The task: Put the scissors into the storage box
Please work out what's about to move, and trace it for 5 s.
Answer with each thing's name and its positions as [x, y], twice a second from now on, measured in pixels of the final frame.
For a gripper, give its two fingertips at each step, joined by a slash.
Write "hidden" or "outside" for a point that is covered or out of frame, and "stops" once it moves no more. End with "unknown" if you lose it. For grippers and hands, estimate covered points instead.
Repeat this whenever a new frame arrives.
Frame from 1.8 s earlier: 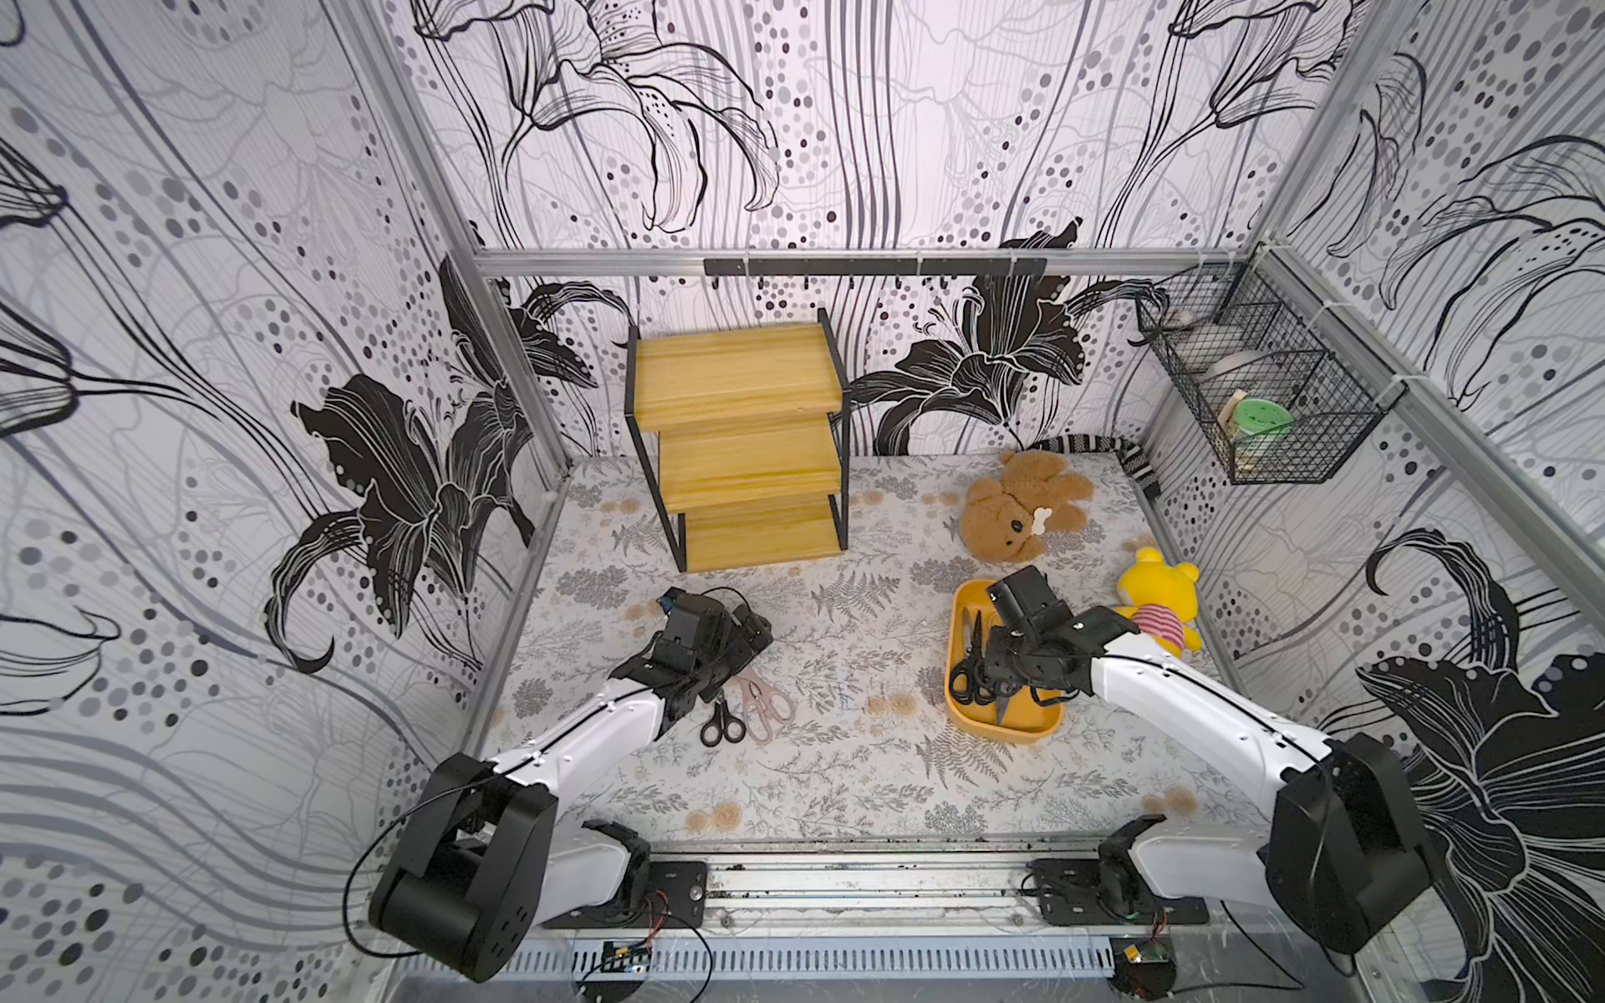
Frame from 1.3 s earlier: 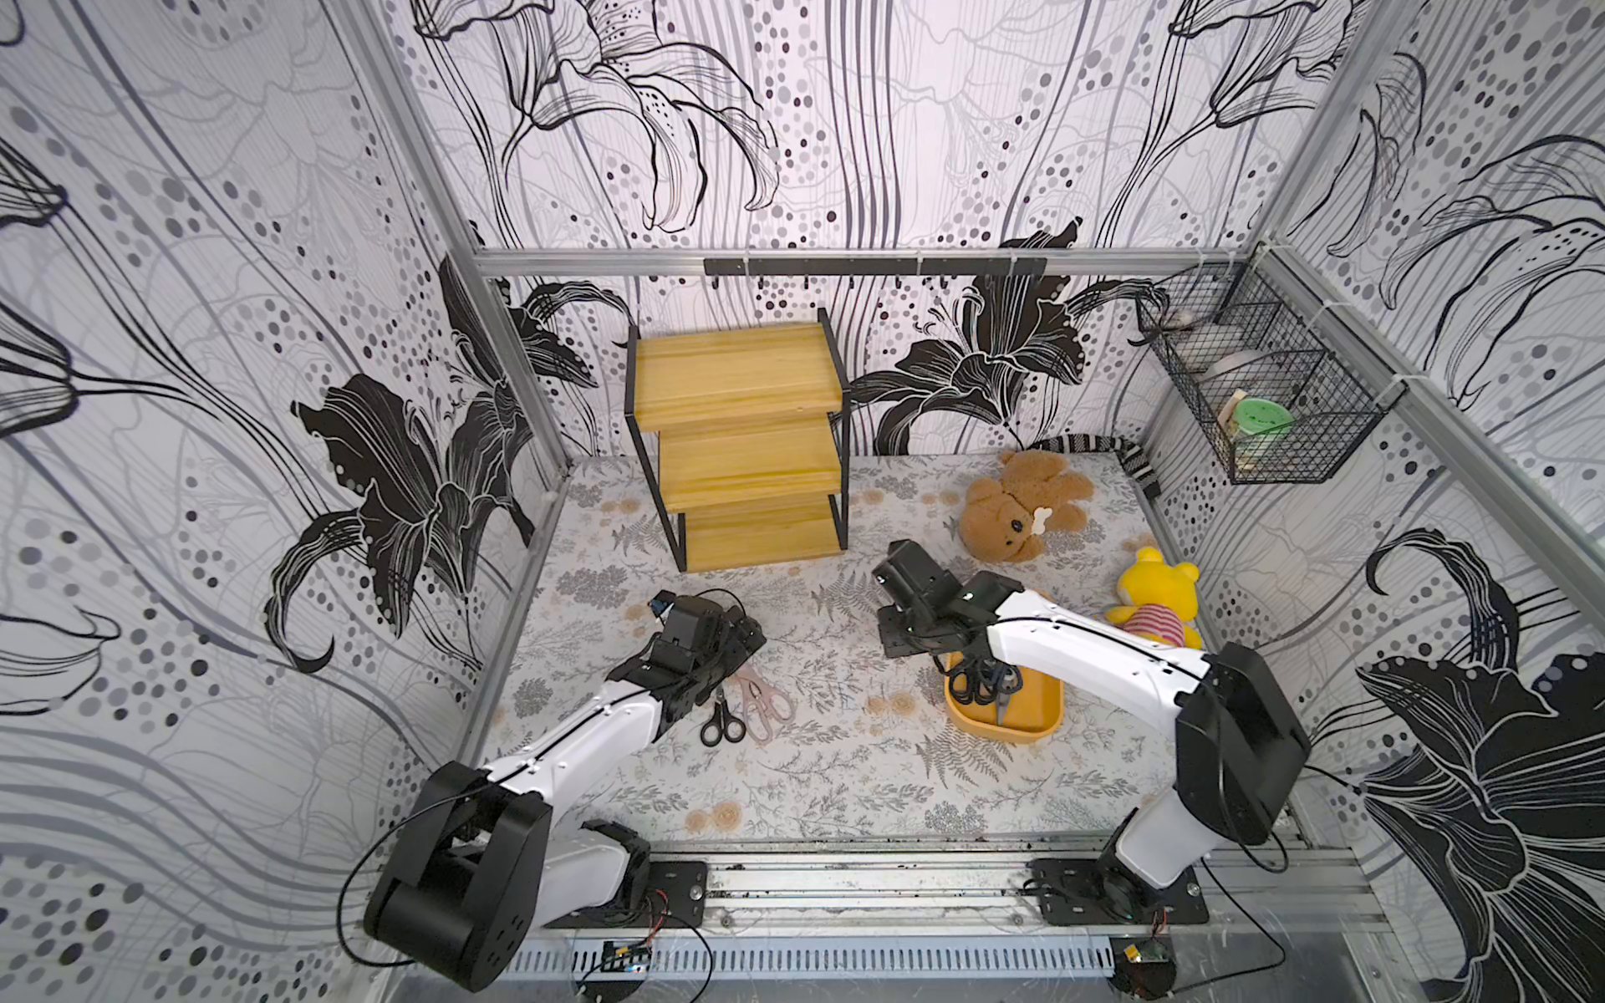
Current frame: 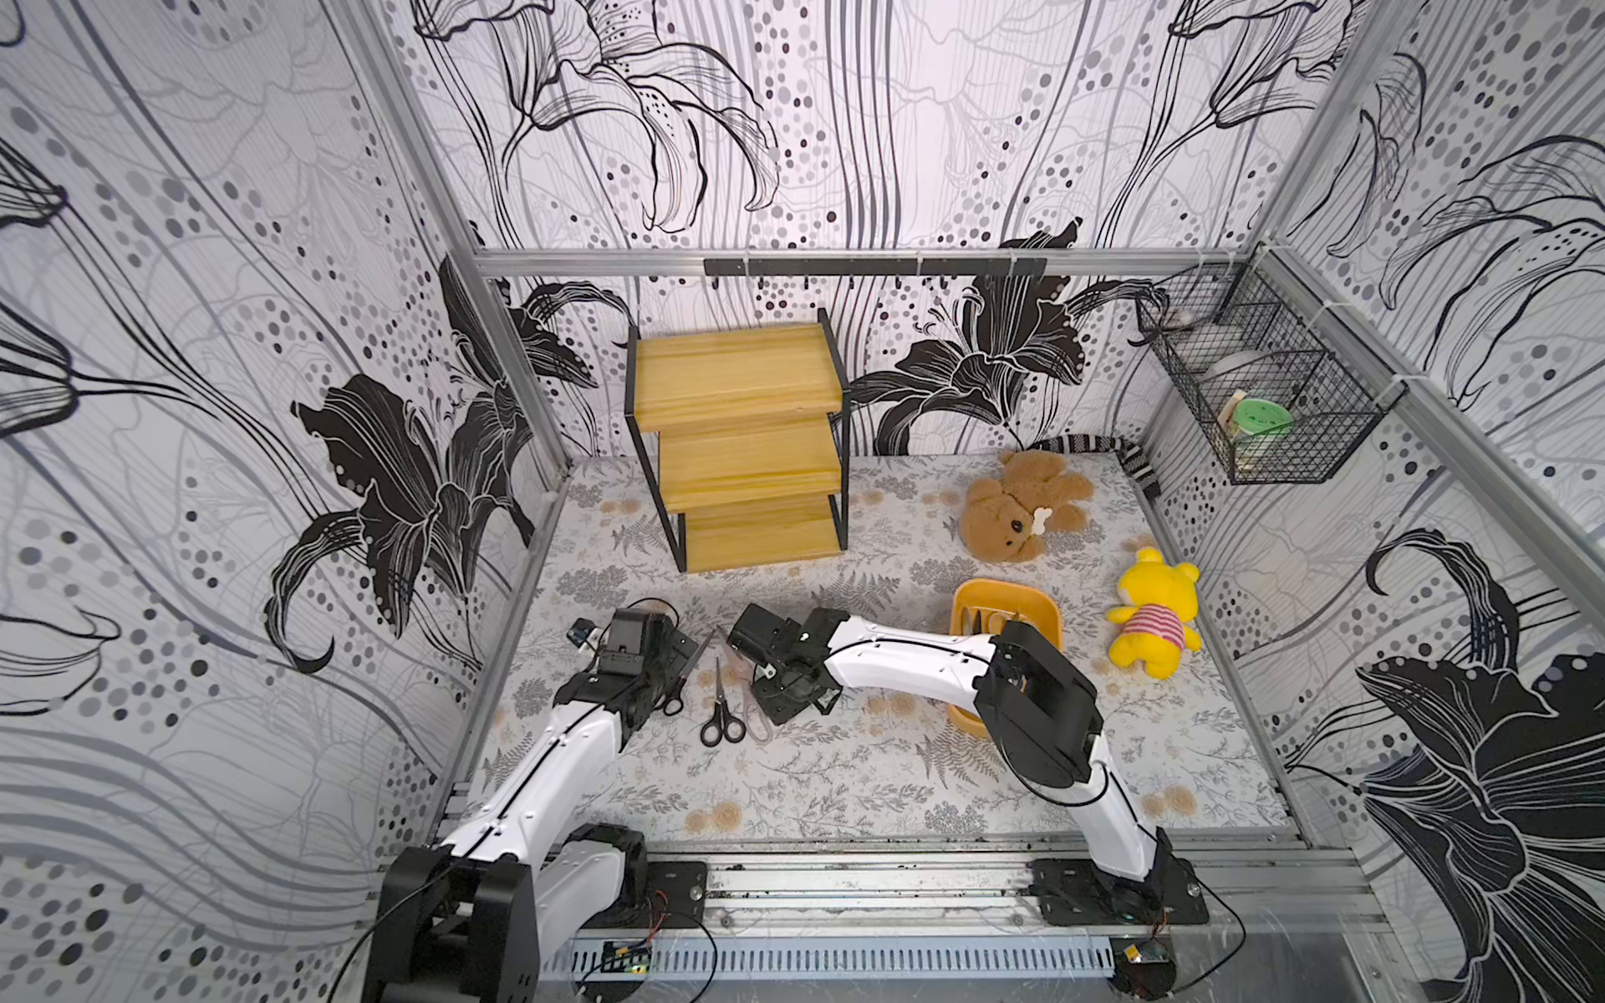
pink-handled scissors: [760, 700] [760, 700] [760, 700] [785, 652] [845, 577] [936, 564] [950, 602] [964, 639] [974, 664] stops
robot's left gripper: [638, 693]/[677, 641] [638, 690]/[676, 638] [638, 691]/[676, 639] [658, 679]/[693, 629] [704, 669]/[742, 626] [770, 647]/[821, 621] [782, 656]/[836, 637] [770, 649]/[825, 627] [722, 690]/[780, 666] [686, 727]/[742, 693] [701, 726]/[756, 693]
robot's right gripper: [776, 705]/[791, 694] [781, 703]/[795, 693] [789, 695]/[790, 694] [815, 683]/[817, 682] [861, 628]/[863, 628] [966, 601]/[968, 601] [1008, 662]/[1010, 662] [1004, 683]/[1005, 683] [992, 666]/[1019, 668] [941, 620]/[969, 622] [906, 627]/[934, 627]

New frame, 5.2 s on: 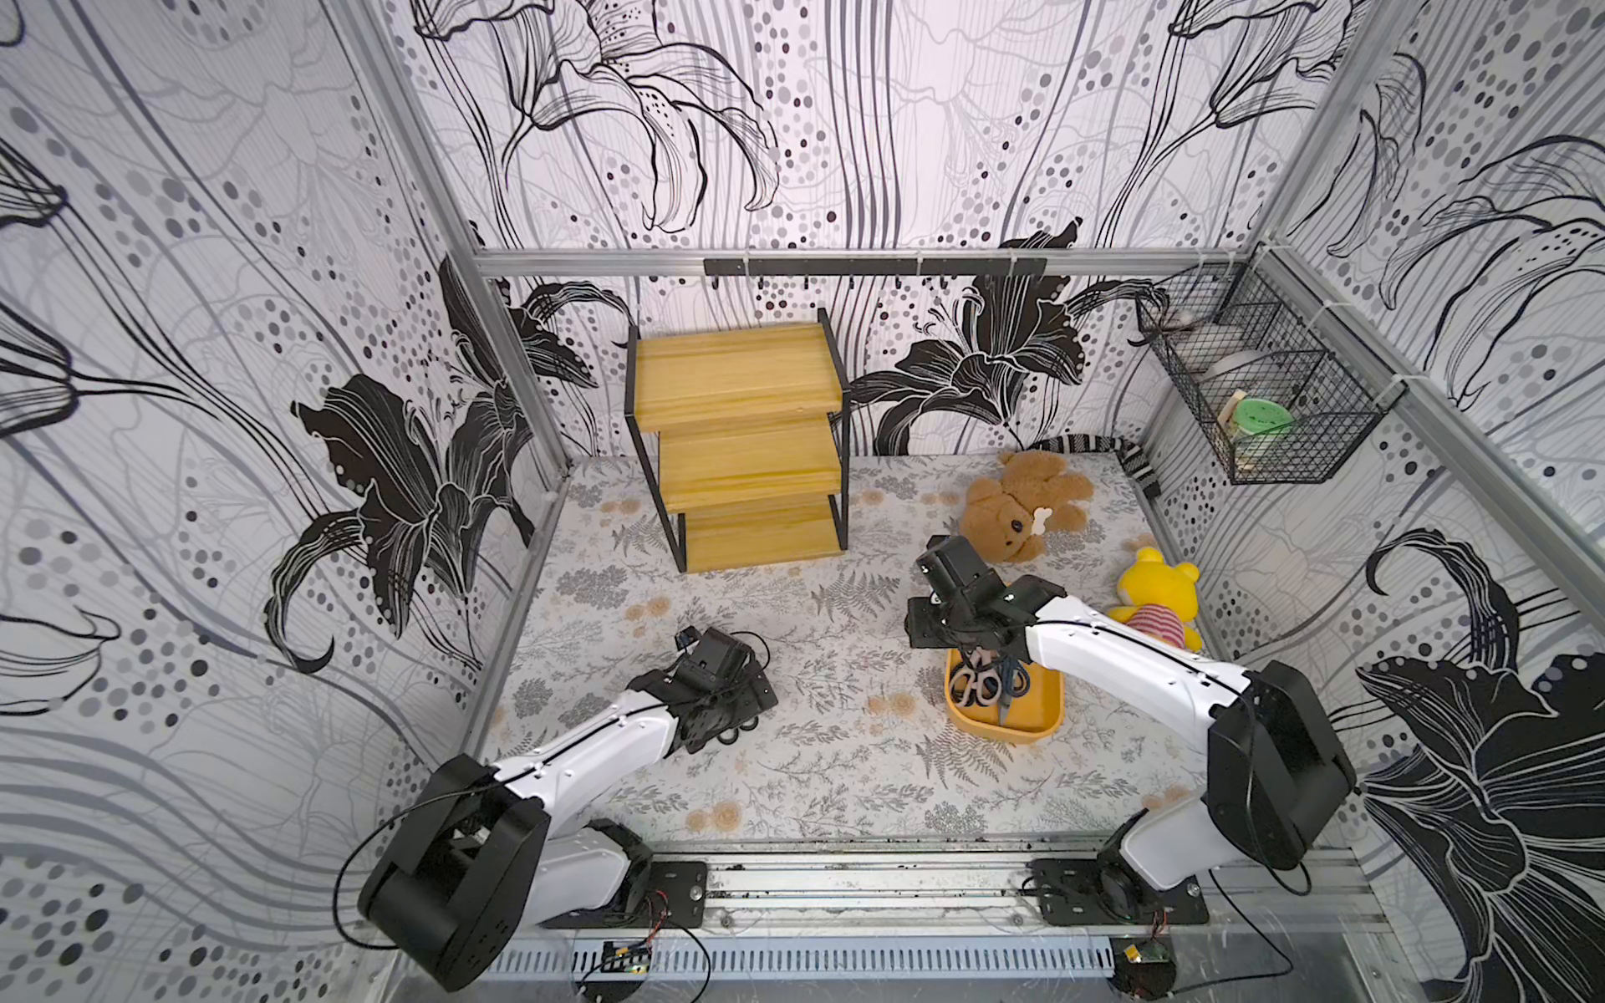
small black-handled scissors: [720, 705] [727, 702] [735, 702] [735, 702] [735, 702] [735, 702] [738, 702] [745, 700] [745, 700] [785, 667] [912, 648]
robot's left gripper: [714, 725]/[767, 693] [733, 705]/[786, 674] [675, 703]/[714, 653] [653, 699]/[686, 644] [650, 708]/[682, 653] [650, 708]/[683, 653] [650, 708]/[682, 653] [650, 709]/[682, 653] [650, 709]/[682, 653] [653, 704]/[686, 650] [670, 692]/[701, 640]
robot's right gripper: [906, 627]/[933, 626] [890, 633]/[910, 632] [788, 661]/[802, 654] [758, 690]/[774, 678] [759, 692]/[774, 680] [762, 691]/[775, 680] [769, 696]/[782, 684] [780, 694]/[785, 689] [782, 692]/[785, 690] [822, 669]/[825, 668] [934, 641]/[938, 641]

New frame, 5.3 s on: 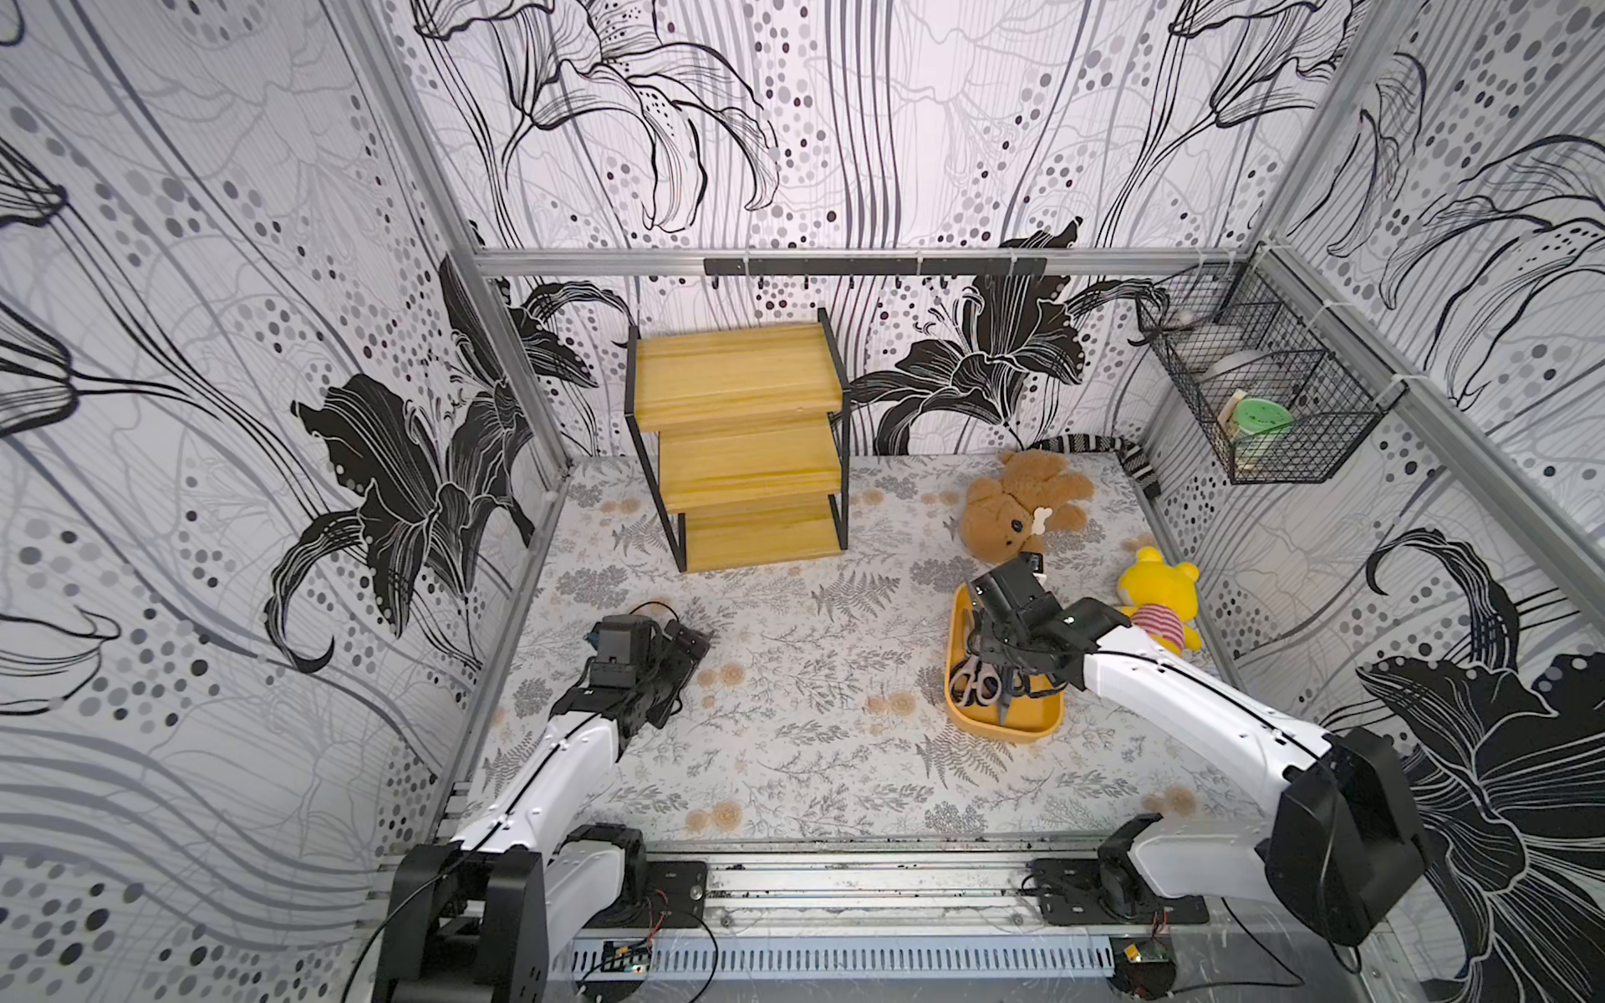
small black-handled scissors: [988, 637] [983, 664] stops
small black-handled scissors: [677, 680] [677, 680] [677, 680] [677, 680] [677, 680] [677, 680] [692, 683] [736, 686] [760, 687] stops
robot's left gripper: [674, 688]/[704, 637] [677, 687]/[706, 635] [677, 686]/[706, 634] [668, 672]/[700, 621] [649, 664]/[690, 618] [644, 682]/[689, 639] [663, 681]/[704, 638] [743, 690]/[777, 645] [727, 664]/[758, 616] [665, 670]/[693, 616] [665, 683]/[693, 630]
robot's right gripper: [1005, 642]/[1008, 643] [1024, 686]/[1028, 687] [1022, 687]/[1026, 688] [1006, 640]/[1023, 643] [932, 635]/[954, 636] [892, 632]/[912, 632] [892, 633]/[911, 633] [887, 637]/[905, 637] [817, 670]/[831, 666] [785, 686]/[795, 682] [787, 695]/[797, 691]

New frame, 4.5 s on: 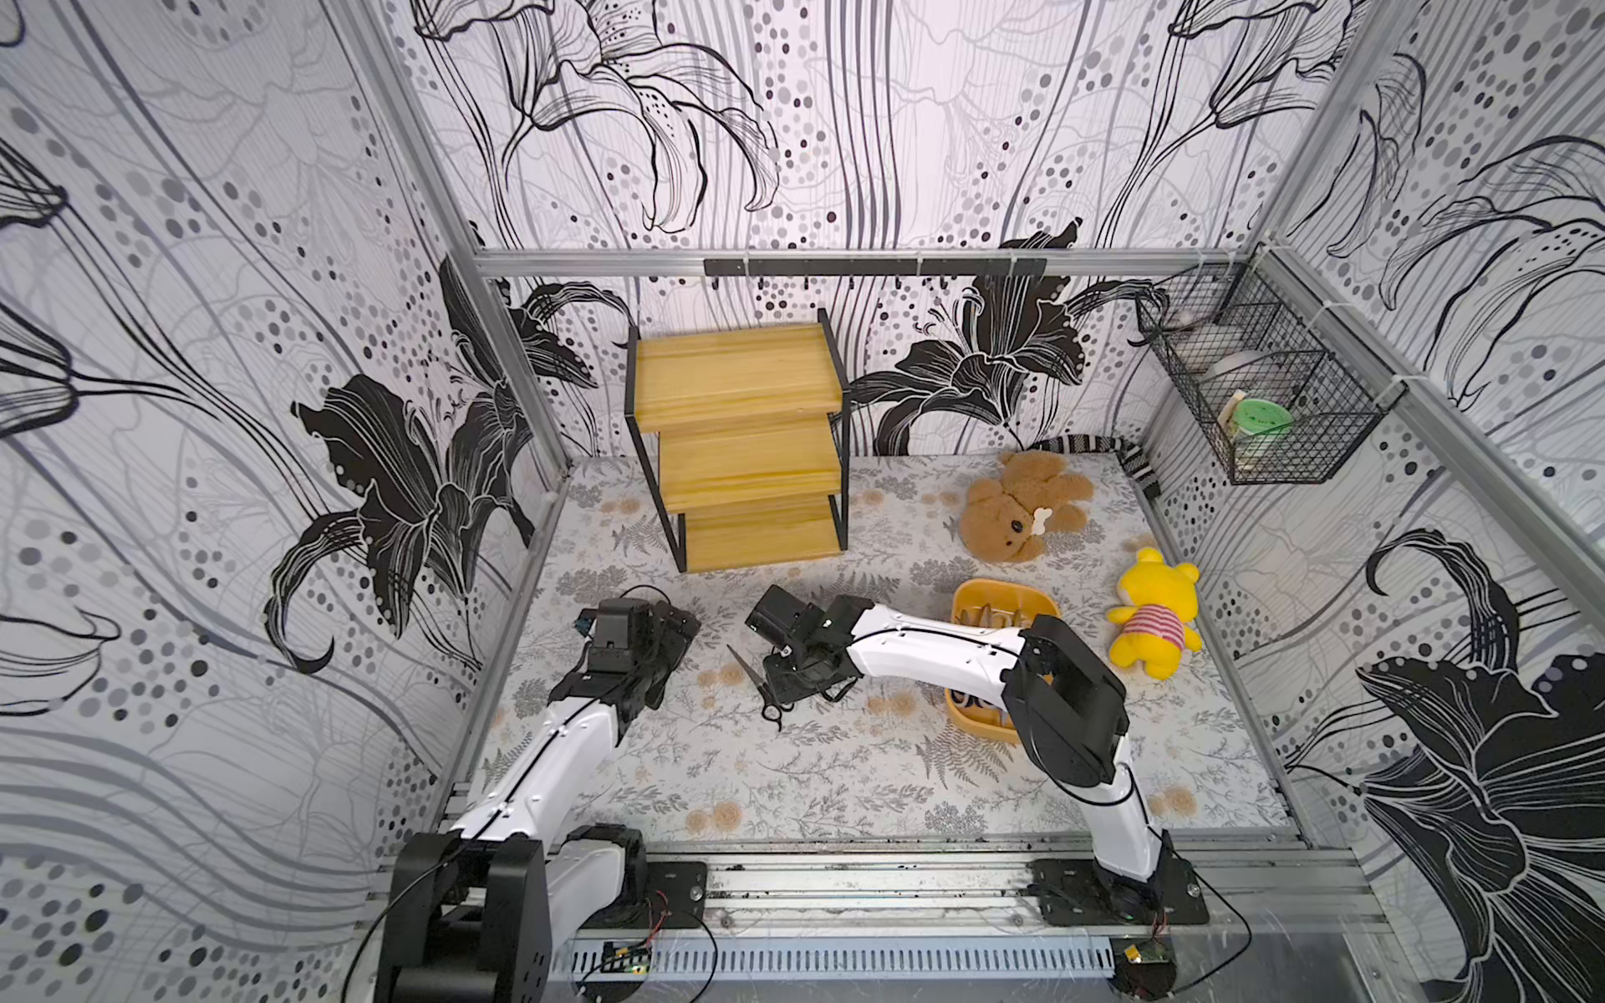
small black-handled scissors: [760, 687] [760, 687] [760, 683] [760, 682] [773, 678] [843, 641] [931, 633] [1011, 657] stops
robot's left gripper: [665, 670]/[693, 616] [665, 683]/[693, 630] [664, 684]/[693, 631] [663, 684]/[691, 630] [661, 685]/[690, 632] [663, 682]/[692, 629] [691, 677]/[725, 630] [752, 654]/[799, 623] [726, 644]/[779, 616] [614, 595]/[670, 564] [615, 598]/[674, 581]
robot's right gripper: [785, 686]/[795, 682] [787, 695]/[797, 691] [787, 697]/[796, 694] [789, 693]/[796, 691] [795, 692]/[796, 692] [856, 654]/[857, 654] [1002, 631]/[1003, 631] [1026, 689]/[1027, 689] [1013, 674]/[1043, 681] [1068, 613]/[1115, 622] [1042, 597]/[1086, 597]

